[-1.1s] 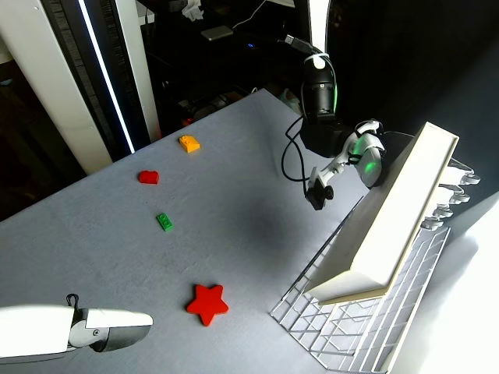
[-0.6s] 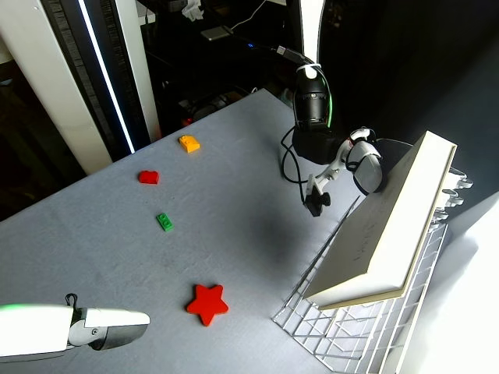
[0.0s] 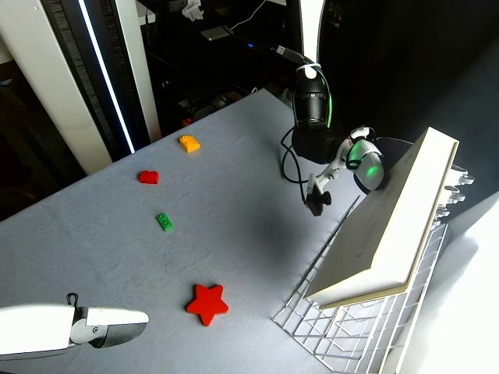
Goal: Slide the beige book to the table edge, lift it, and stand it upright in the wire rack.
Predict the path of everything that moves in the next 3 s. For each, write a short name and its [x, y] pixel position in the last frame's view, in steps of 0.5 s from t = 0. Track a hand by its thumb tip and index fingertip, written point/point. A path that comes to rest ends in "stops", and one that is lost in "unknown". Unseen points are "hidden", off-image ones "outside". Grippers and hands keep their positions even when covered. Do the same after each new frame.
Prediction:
beige book: [385, 223] [383, 222] [366, 244] stops
left robot hand: [147, 319]/[218, 372] [147, 319]/[218, 372] [147, 319]/[218, 372] [146, 317]/[217, 372] [146, 298]/[212, 368] [150, 272]/[200, 345] [148, 269]/[188, 326]
right robot hand: [370, 188]/[470, 180] [367, 188]/[466, 180] [412, 121]/[487, 185] [431, 86]/[497, 166] [455, 44]/[497, 113] [468, 3]/[478, 50] [448, 5]/[446, 48]

